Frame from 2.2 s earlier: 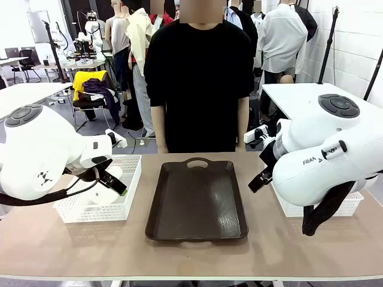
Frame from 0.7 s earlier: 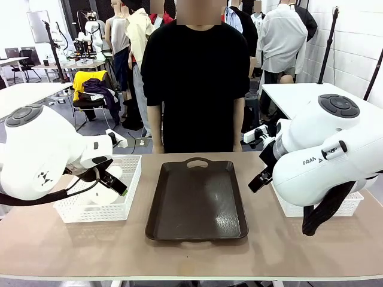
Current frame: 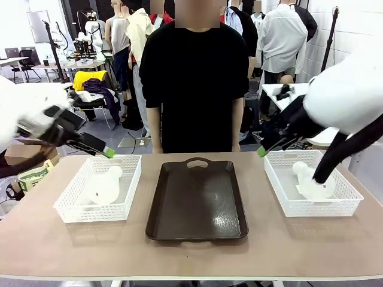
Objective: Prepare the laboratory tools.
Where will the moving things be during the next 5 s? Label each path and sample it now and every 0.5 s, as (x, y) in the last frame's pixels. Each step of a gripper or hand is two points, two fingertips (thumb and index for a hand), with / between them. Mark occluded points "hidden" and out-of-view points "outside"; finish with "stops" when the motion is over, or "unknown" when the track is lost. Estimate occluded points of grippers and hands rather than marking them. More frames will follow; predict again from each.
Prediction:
hand on the left: (163, 158)/(160, 167) (163, 159)/(161, 168) (168, 158)/(165, 167) (177, 157)/(174, 166) (186, 155)/(183, 165) (188, 155)/(185, 164) (187, 155)/(184, 164) (184, 155)/(182, 165) (181, 155)/(179, 165) stops
hand on the right: (232, 155)/(234, 164) (232, 156)/(234, 165) (236, 155)/(238, 164) (265, 142)/(270, 144) (287, 131)/(294, 130) (282, 129)/(288, 138) (280, 129)/(286, 142) (277, 129)/(284, 141) (274, 129)/(282, 141) (273, 130)/(280, 142) (266, 136)/(272, 146)
robot's left gripper: (114, 156)/(98, 153) (90, 144)/(87, 156) (74, 148)/(82, 168) (71, 150)/(78, 171) stops
robot's right gripper: (280, 149)/(259, 154) (298, 147)/(285, 137) (308, 154)/(303, 134) (309, 160)/(306, 137) (310, 161)/(306, 138) (310, 161)/(306, 139) (310, 161)/(306, 139) (310, 161)/(306, 139) (340, 137)/(321, 127) (334, 137)/(308, 141) (321, 160)/(296, 163)

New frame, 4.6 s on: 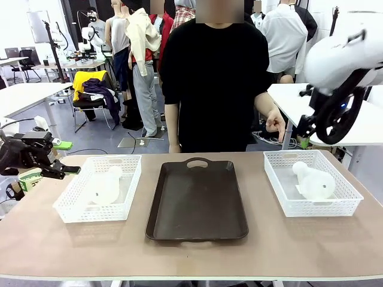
hand on the right: (273, 130)/(280, 142) (264, 137)/(270, 147) (256, 144)/(262, 152) (254, 147)/(258, 156) (251, 151)/(254, 160) stops
robot's right gripper: (330, 142)/(304, 147) (320, 162)/(295, 164) (316, 166)/(291, 166) (313, 169)/(288, 169) (314, 172)/(292, 172) (309, 174)/(296, 174) (310, 175)/(297, 175) (310, 175)/(297, 175) (310, 175)/(297, 175) (310, 175)/(297, 175) (310, 172)/(297, 171)

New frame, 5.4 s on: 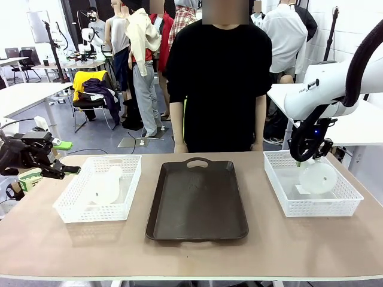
translucent white conical flask: (316, 175) (318, 163) (321, 156) (322, 156) (316, 155) (288, 152) (259, 149) (237, 159) (228, 169) (219, 178) (219, 178)
hand on the left: (187, 154)/(184, 163) (195, 137)/(191, 146) (200, 130)/(194, 141) (201, 134)/(191, 147) (199, 134)/(189, 146) (197, 135)/(186, 146) (195, 136)/(183, 145) (189, 129)/(177, 127) (183, 114)/(170, 96) (177, 100)/(163, 65) (177, 106)/(164, 72)
robot's right gripper: (313, 166)/(299, 166) (311, 160)/(297, 160) (316, 146)/(301, 146) (317, 147)/(302, 147) (317, 147)/(302, 147) (304, 137)/(289, 137) (263, 137)/(249, 137) (230, 149)/(216, 151) (221, 165)/(208, 167) stops

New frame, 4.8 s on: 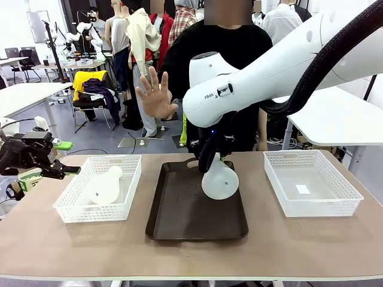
translucent white conical flask: (219, 178) (219, 178) (219, 178) (219, 178) (219, 178) (219, 178) (219, 178) (219, 178) (215, 174) (196, 153) (177, 132)
hand on the left: (178, 106)/(165, 72) (176, 109)/(164, 76) (168, 120)/(163, 99) (162, 125)/(139, 139) (169, 133)/(144, 144) (170, 137)/(151, 146) (175, 145)/(169, 151) (180, 140)/(173, 145) (183, 151)/(177, 157) outside outside
hand on the right: (257, 151)/(259, 160) (258, 151)/(260, 160) (257, 150)/(259, 159) (257, 150)/(259, 159) (258, 150)/(260, 159) (258, 150)/(261, 159) (258, 150)/(260, 159) (255, 151)/(258, 160) (251, 151)/(253, 159) (248, 147)/(250, 153) (245, 143)/(247, 146)
robot's right gripper: (221, 165)/(207, 167) (221, 165)/(207, 167) (221, 165)/(207, 167) (221, 165)/(207, 167) (221, 165)/(207, 167) (221, 165)/(207, 167) (221, 165)/(207, 167) (221, 165)/(207, 167) (219, 164)/(206, 166) (201, 135)/(190, 138) (165, 118)/(155, 121)

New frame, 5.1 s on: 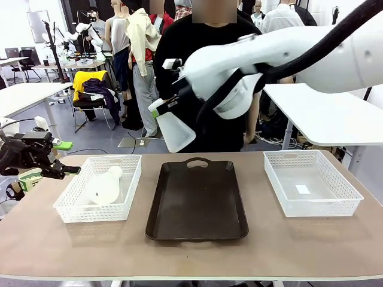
translucent white conical flask: (173, 128) (197, 151) (199, 151) (190, 155) (183, 154) (180, 161) (182, 163) (190, 165) stops
robot's right gripper: (162, 112)/(154, 115) (183, 130)/(180, 135) (184, 131)/(181, 136) (176, 136)/(174, 141) (171, 135)/(170, 140) (168, 144)/(167, 149) (169, 146)/(168, 150) (177, 145)/(175, 153) (185, 148)/(182, 155) (196, 149)/(192, 156) (195, 150)/(191, 156)

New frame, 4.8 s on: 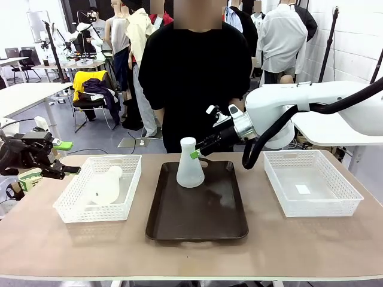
hand on the left: outside outside outside outside outside outside (168, 157)/(165, 166) (173, 152)/(168, 160) (171, 138)/(164, 144) (145, 137)/(131, 145) (131, 141)/(114, 151)
robot's left gripper: (72, 148)/(80, 170) (72, 148)/(80, 170) (72, 148)/(80, 170) (72, 148)/(80, 170) (72, 148)/(80, 170) (72, 148)/(80, 170) (72, 148)/(80, 170) (64, 137)/(73, 157) (62, 121)/(67, 138) (65, 124)/(69, 140) (65, 124)/(69, 140)
robot's right gripper: (196, 149)/(191, 156) (196, 150)/(191, 156) (196, 150)/(191, 156) (196, 150)/(191, 156) (196, 150)/(191, 156) (196, 149)/(192, 156) (206, 145)/(201, 152) (206, 145)/(201, 151) (208, 145)/(202, 151) (231, 144)/(224, 150) (249, 139)/(240, 145)

